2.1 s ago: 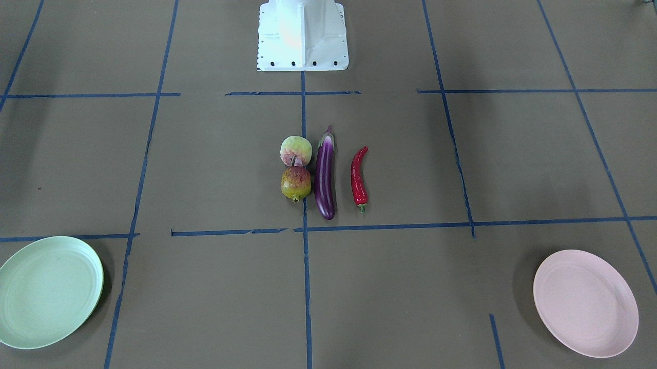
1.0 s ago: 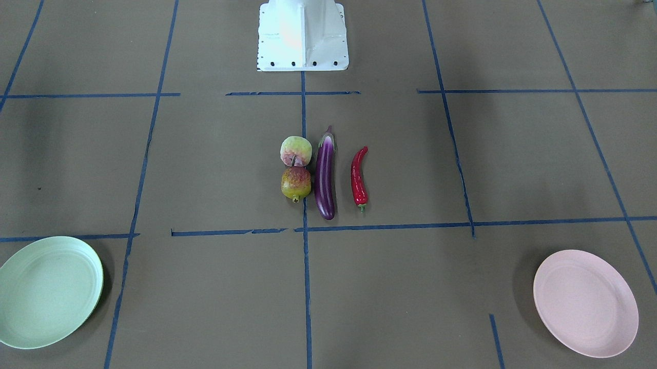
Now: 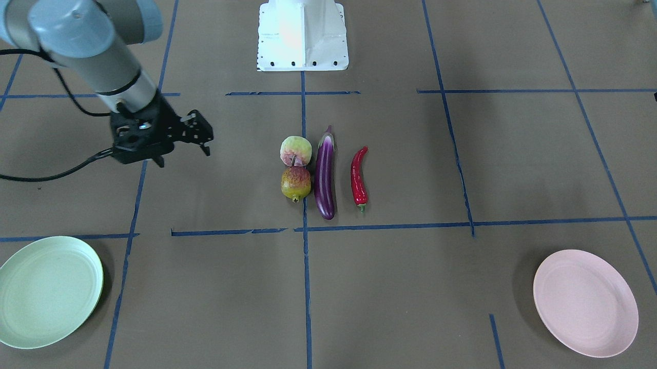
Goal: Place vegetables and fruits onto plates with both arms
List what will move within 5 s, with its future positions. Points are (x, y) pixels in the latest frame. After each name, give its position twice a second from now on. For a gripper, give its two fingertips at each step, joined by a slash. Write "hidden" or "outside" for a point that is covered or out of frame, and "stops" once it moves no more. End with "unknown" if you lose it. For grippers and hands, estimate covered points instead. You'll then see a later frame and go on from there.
pale green-pink peach: (296, 151) (296, 151) (296, 151) (295, 151) (293, 152) (289, 142) (245, 161) (156, 213) (67, 264) (42, 269) (33, 269)
robot's left gripper: outside outside/(655, 98) outside/(653, 98) outside/(653, 98) outside/(652, 98) outside/(651, 98) outside/(648, 98) outside/(643, 99) stops
robot's right gripper: (207, 154)/(165, 165) (288, 136)/(250, 139) (317, 145)/(281, 145) (315, 152)/(280, 152) (310, 156)/(277, 156) (309, 150)/(280, 150) (282, 146)/(248, 148) (189, 195)/(150, 206) (89, 256)/(49, 274) (55, 267)/(18, 286) (51, 261)/(6, 280)

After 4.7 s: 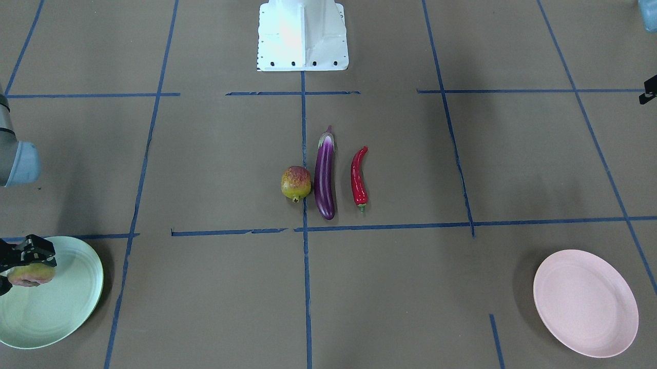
long purple eggplant: (325, 174) (325, 174) (325, 174) (325, 174) (325, 174) (326, 176) (326, 177) (334, 180) (435, 207) (524, 258) (610, 308)
robot's left gripper: outside/(642, 100) outside/(644, 105) outside/(628, 131) (553, 153)/(511, 142) (421, 134)/(384, 126) (359, 151)/(325, 147) (336, 155)/(306, 152) (333, 159)/(322, 158) (422, 180)/(410, 182) (534, 244)/(523, 248) (597, 280)/(585, 283)
robot's right gripper: (52, 265)/(13, 283) (45, 262)/outside outside outside outside outside stops

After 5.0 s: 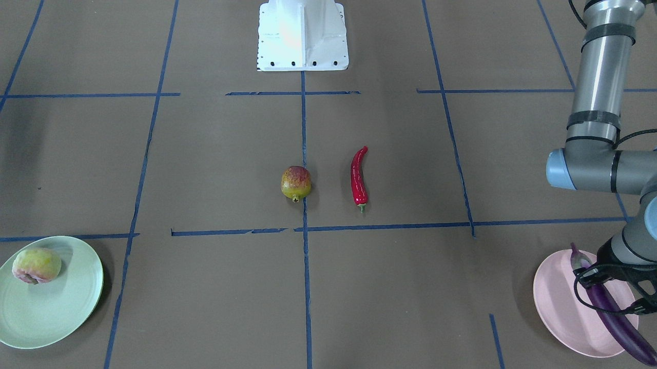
red-green pomegranate: (296, 183) (296, 183) (296, 183) (296, 183) (296, 183) (296, 183) (296, 184) (296, 184) (293, 189) (265, 212) (169, 256)
robot's left gripper: (596, 280)/(584, 283) (620, 280)/(591, 284) (630, 253)/(589, 255) (624, 218)/(582, 221) (620, 213)/(578, 215) (613, 212)/(572, 215) (609, 212)/(568, 215) (606, 211)/(566, 214) (602, 210)/(562, 214) (593, 209)/(554, 212) (582, 208)/(543, 211)
robot's right gripper: outside outside outside (118, 195)/(75, 206) (244, 174)/(202, 180) (301, 163)/(263, 167) (315, 169)/(278, 171) (314, 179)/(278, 181) (310, 185)/(282, 188) (283, 211)/(251, 215) (159, 264)/(120, 276)

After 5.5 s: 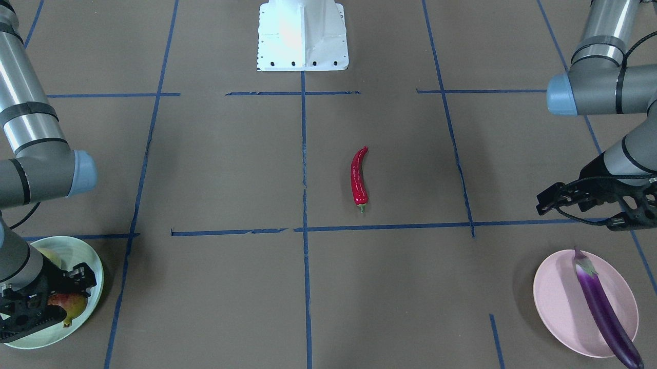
red chili pepper: (358, 178) (358, 178) (358, 178) (358, 178) (358, 178) (358, 178) (375, 192) (465, 233) (534, 265) (548, 276) (562, 287)
robot's left gripper: (579, 208)/(540, 211) (565, 206)/(526, 209) (490, 203)/(452, 204) (424, 191)/(388, 193) (387, 178)/(352, 180) (372, 180)/(344, 182) (369, 190)/(359, 191) (457, 235)/(448, 238) (570, 276)/(560, 280) (601, 292)/(574, 298) (650, 278)/(606, 278)
robot's right gripper: (86, 294)/(47, 309) (74, 294)/(24, 311) (7, 288)/outside outside outside outside outside outside outside outside outside

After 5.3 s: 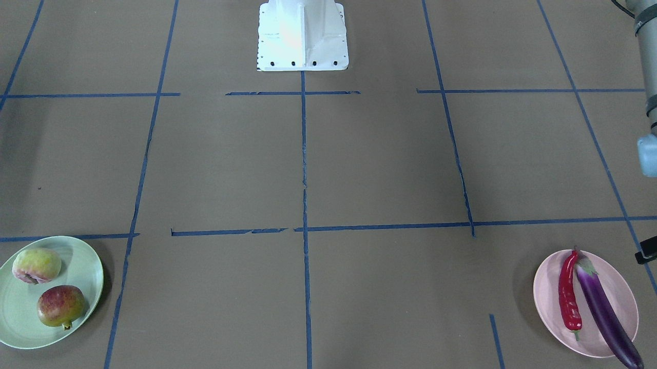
robot's left gripper: outside/(639, 259) outside outside outside stops

